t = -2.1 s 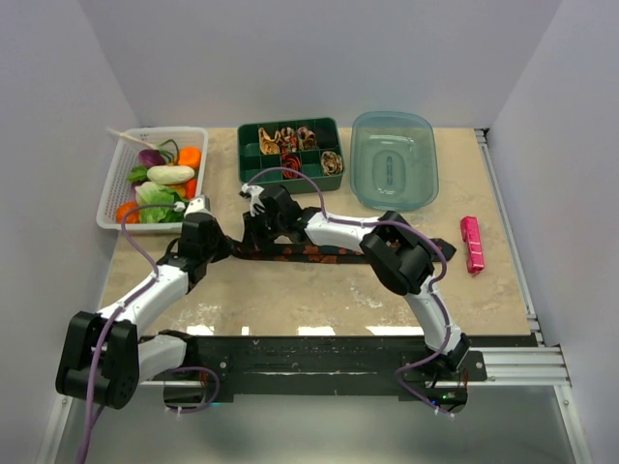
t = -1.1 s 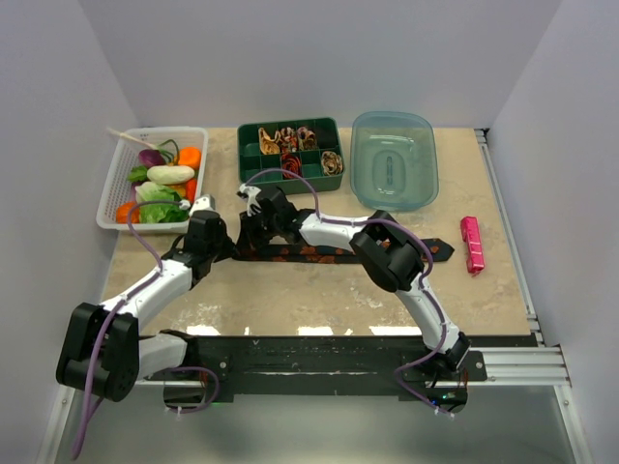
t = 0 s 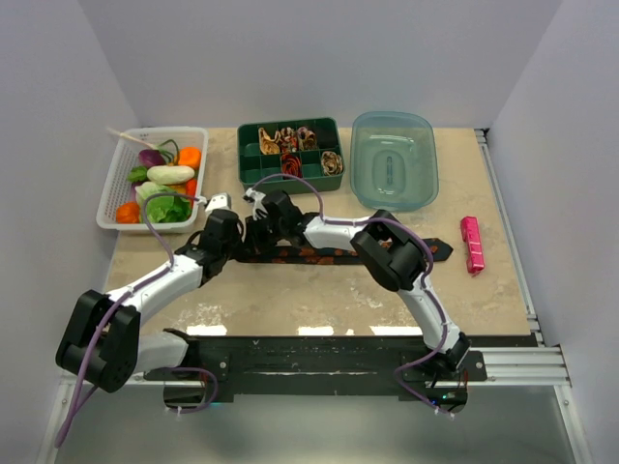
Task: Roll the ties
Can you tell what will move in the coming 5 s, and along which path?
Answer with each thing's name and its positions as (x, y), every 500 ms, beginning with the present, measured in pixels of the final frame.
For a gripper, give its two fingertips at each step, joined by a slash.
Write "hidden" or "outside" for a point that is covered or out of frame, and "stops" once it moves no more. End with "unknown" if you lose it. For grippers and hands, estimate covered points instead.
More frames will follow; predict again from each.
dark tie with orange flowers: (344, 253) (345, 254) (352, 254) (355, 254) stops
robot's left gripper: (239, 244)/(240, 243) (235, 245)/(236, 245) (248, 247)/(248, 247) (253, 252)/(259, 252) (258, 254)/(268, 254) (266, 253)/(276, 253) (253, 245)/(265, 244) (238, 251)/(258, 244) (245, 261)/(260, 253) (250, 257)/(262, 250) (256, 255)/(263, 250)
robot's right gripper: (241, 254)/(241, 254) (245, 236)/(246, 236) (279, 230)/(280, 230) (278, 231)/(279, 231) (278, 232)/(279, 232) (277, 234)/(277, 234) (274, 234)/(274, 234) (267, 243)/(267, 243) (269, 248)/(269, 248) stops

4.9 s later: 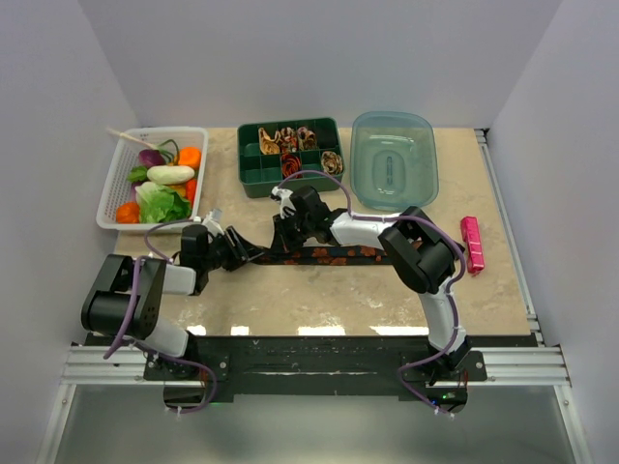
dark tie with orange flowers: (358, 254) (358, 254) (352, 254) (348, 254) (345, 255) (343, 255) (342, 255) (341, 255) (338, 256) (327, 258) (324, 260)
robot's left gripper: (256, 255)/(263, 250) (259, 256)/(260, 254) (253, 252)/(255, 251) (249, 248)/(252, 247) (251, 248)/(254, 248) (250, 248)/(253, 247) (253, 246)/(256, 246) (258, 243)/(261, 243) (248, 245)/(252, 245) (231, 250)/(235, 251) (239, 260)/(243, 260)
robot's right gripper: (272, 251)/(272, 251) (272, 251)/(272, 251) (273, 251)/(273, 251) (272, 251)/(272, 251) (259, 253)/(259, 253) (259, 254)/(259, 254) (259, 254)/(259, 254) (260, 256)/(260, 256) (262, 250)/(263, 250) (276, 231)/(276, 231) (279, 234)/(279, 234)

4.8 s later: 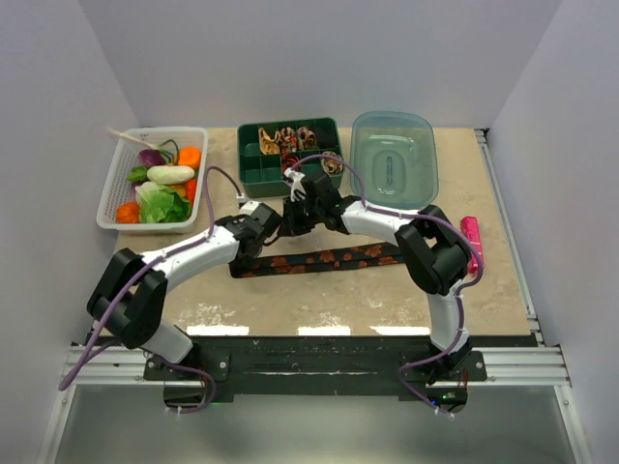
robot's left gripper: (235, 258)/(238, 259) (248, 263)/(251, 264) (255, 263)/(266, 265) (258, 255)/(277, 257) (233, 251)/(259, 247) (230, 266)/(251, 256) (236, 270)/(253, 261) (242, 266)/(253, 260) (247, 265)/(250, 263) (243, 262)/(247, 260) (237, 258)/(241, 257)
robot's right gripper: (279, 234)/(279, 234) (280, 235)/(281, 235) (281, 235)/(281, 235) (282, 238)/(282, 238) (269, 247)/(270, 247) (261, 256)/(261, 256) (262, 262)/(263, 262) stops

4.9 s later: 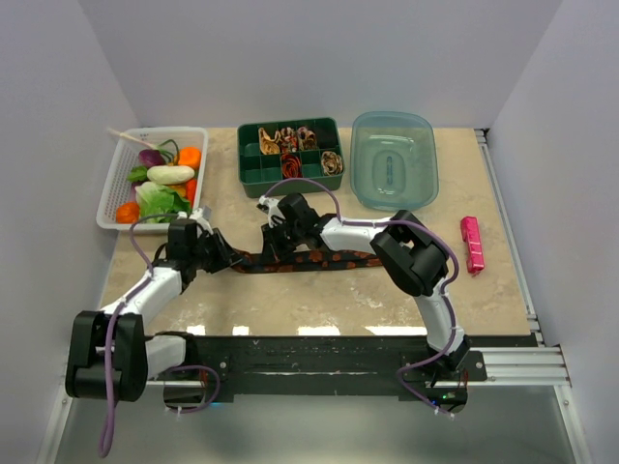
robot's left gripper: (237, 259)/(241, 257) (236, 256)/(241, 254) (233, 259)/(238, 258) (233, 258)/(239, 258) (234, 259)/(239, 259) (237, 259)/(243, 259) (233, 261)/(239, 261) (236, 268)/(241, 269) (246, 267)/(254, 269) (251, 263)/(274, 266) (238, 247)/(266, 242)
robot's right gripper: (261, 262)/(261, 262) (257, 257)/(258, 257) (251, 254)/(251, 254) (242, 263)/(243, 263) (241, 265)/(241, 265) (250, 261)/(250, 260) (269, 242)/(269, 242) (276, 240)/(277, 240) (277, 240)/(278, 240) (278, 240)/(278, 240) (270, 246)/(270, 246)

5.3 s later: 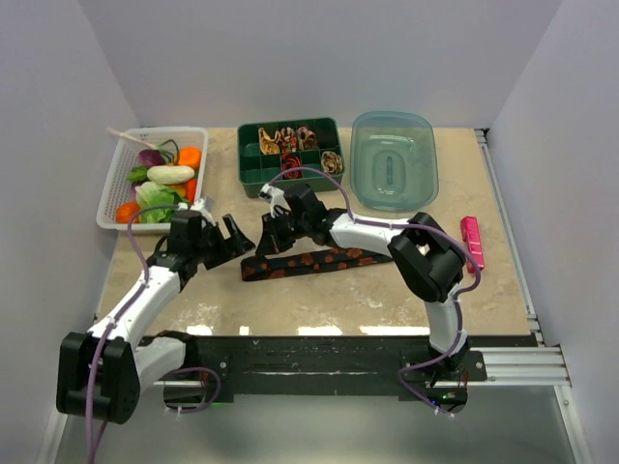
robot's left gripper: (232, 255)/(254, 245) (235, 262)/(252, 251) (235, 272)/(252, 260) (238, 274)/(251, 263) (245, 270)/(255, 261) (249, 270)/(252, 267) (246, 267)/(250, 264) (245, 258)/(250, 256) (244, 251)/(250, 250) (251, 252)/(258, 252) (252, 250)/(259, 251)
robot's right gripper: (257, 253)/(258, 253) (258, 256)/(259, 256) (260, 264)/(260, 264) (261, 266)/(261, 266) (262, 265)/(262, 265) (262, 266)/(262, 266) (263, 263)/(263, 263) (269, 257)/(269, 257) (269, 258)/(269, 258) (261, 261)/(262, 261) (262, 259)/(262, 259)

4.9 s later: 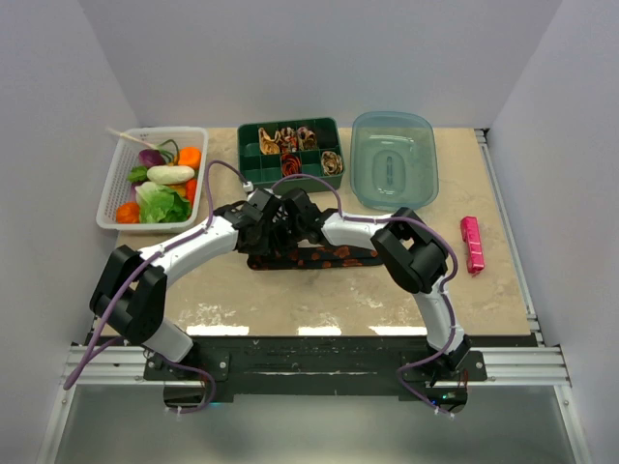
dark tie with orange flowers: (312, 257) (306, 257) (297, 258) (293, 258) (296, 258) stops
robot's left gripper: (253, 250)/(260, 251) (246, 249)/(253, 250) (233, 252)/(240, 253) (234, 255)/(241, 257) (244, 257)/(251, 258) (254, 252)/(274, 256) (240, 236)/(265, 232) (225, 264)/(240, 251) (229, 266)/(242, 254) (229, 261)/(242, 250) (229, 257)/(242, 247)
robot's right gripper: (262, 259)/(262, 259) (266, 257)/(267, 257) (280, 242)/(280, 242) (284, 242)/(284, 242) (284, 242)/(284, 242) (284, 242)/(284, 242) (281, 245)/(281, 245) (258, 254)/(258, 254) (256, 257)/(256, 257) (256, 257)/(256, 257) (254, 248)/(254, 248)

